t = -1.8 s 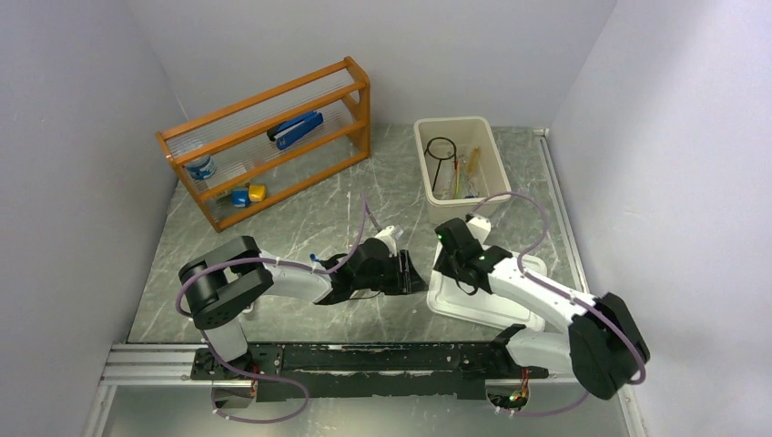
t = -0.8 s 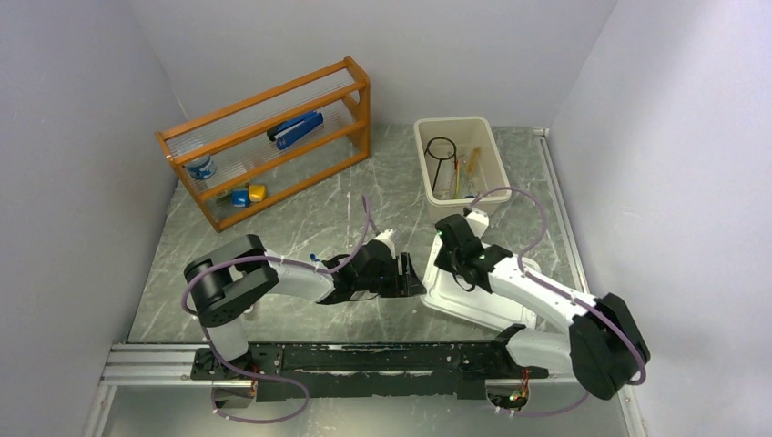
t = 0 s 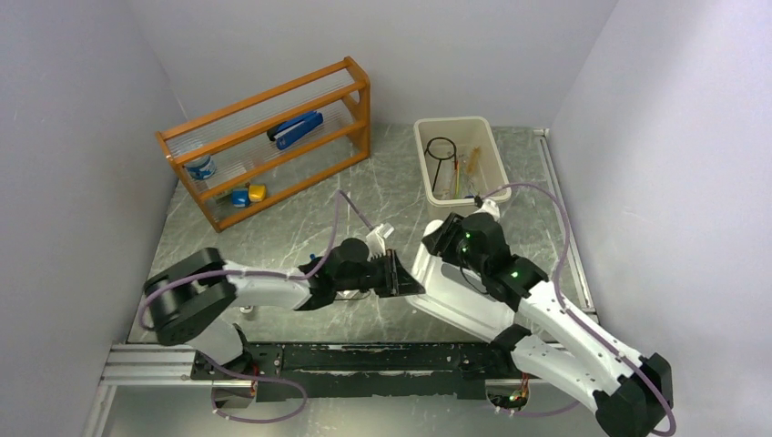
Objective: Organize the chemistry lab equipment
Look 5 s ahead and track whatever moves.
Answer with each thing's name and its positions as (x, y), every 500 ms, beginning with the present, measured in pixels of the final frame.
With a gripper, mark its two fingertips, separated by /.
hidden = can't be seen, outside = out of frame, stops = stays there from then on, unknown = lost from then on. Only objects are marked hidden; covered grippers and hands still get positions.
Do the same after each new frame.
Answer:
white plastic bin lid: (469, 280) (424, 229) (407, 166) (402, 165) (393, 174) (391, 177) (390, 170) (398, 154) (425, 141) (456, 159) (465, 167)
robot's left gripper: (420, 290)/(423, 290) (392, 228)/(396, 230) (370, 161)/(373, 161) (358, 156)/(360, 156) (344, 161)/(345, 163) (340, 161)/(340, 163) (335, 159)/(335, 163) (320, 122)/(337, 129) (301, 116)/(329, 116) (363, 164)/(386, 166) (396, 176)/(417, 177)
robot's right gripper: (426, 239)/(438, 244) (432, 194)/(454, 195) (433, 158)/(460, 159) (432, 142)/(449, 133) (430, 159)/(434, 146) (430, 168)/(434, 150) (427, 175)/(427, 161) (426, 166)/(426, 162) (448, 141)/(450, 142) (482, 161)/(483, 163) (489, 165)/(491, 175)

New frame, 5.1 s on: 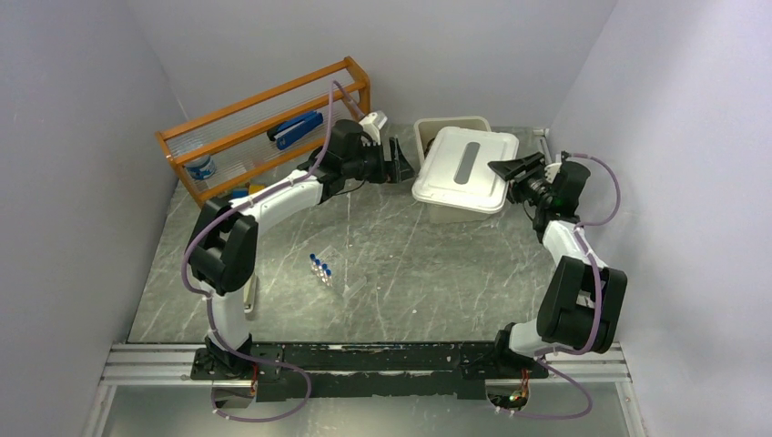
robot's left gripper: (398, 176)/(419, 177) (405, 180)/(424, 182) (407, 182)/(425, 183) (410, 183)/(426, 184) (413, 183)/(426, 184) (414, 189)/(425, 189) (414, 189)/(424, 190) (413, 190)/(424, 191) (412, 191)/(423, 192) (411, 192)/(424, 193) (404, 187)/(420, 187)
robot's right gripper: (490, 163)/(494, 176) (497, 164)/(511, 182) (511, 173)/(529, 191) (512, 186)/(518, 193) (506, 183)/(508, 185) (506, 174)/(507, 174) (501, 166)/(514, 172) (495, 191)/(510, 200) (500, 195)/(506, 199) (501, 192)/(508, 195) (500, 181)/(506, 183)

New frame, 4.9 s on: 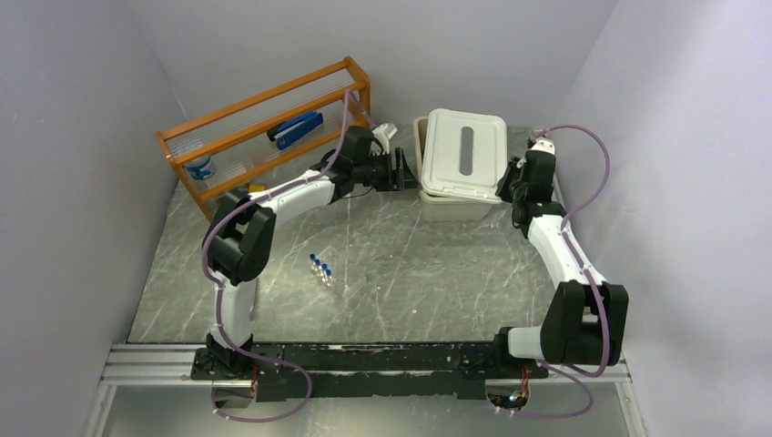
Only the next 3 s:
robot's left gripper: (407, 189)/(422, 189) (401, 176)/(418, 175) (405, 186)/(422, 184) (410, 187)/(423, 186) (419, 175)/(431, 177) (409, 177)/(425, 181) (309, 175)/(344, 182)
robot's right gripper: (501, 183)/(508, 185) (495, 176)/(501, 176) (499, 176)/(512, 177) (499, 182)/(514, 185) (497, 175)/(513, 182) (473, 190)/(494, 200) (473, 208)/(506, 220)

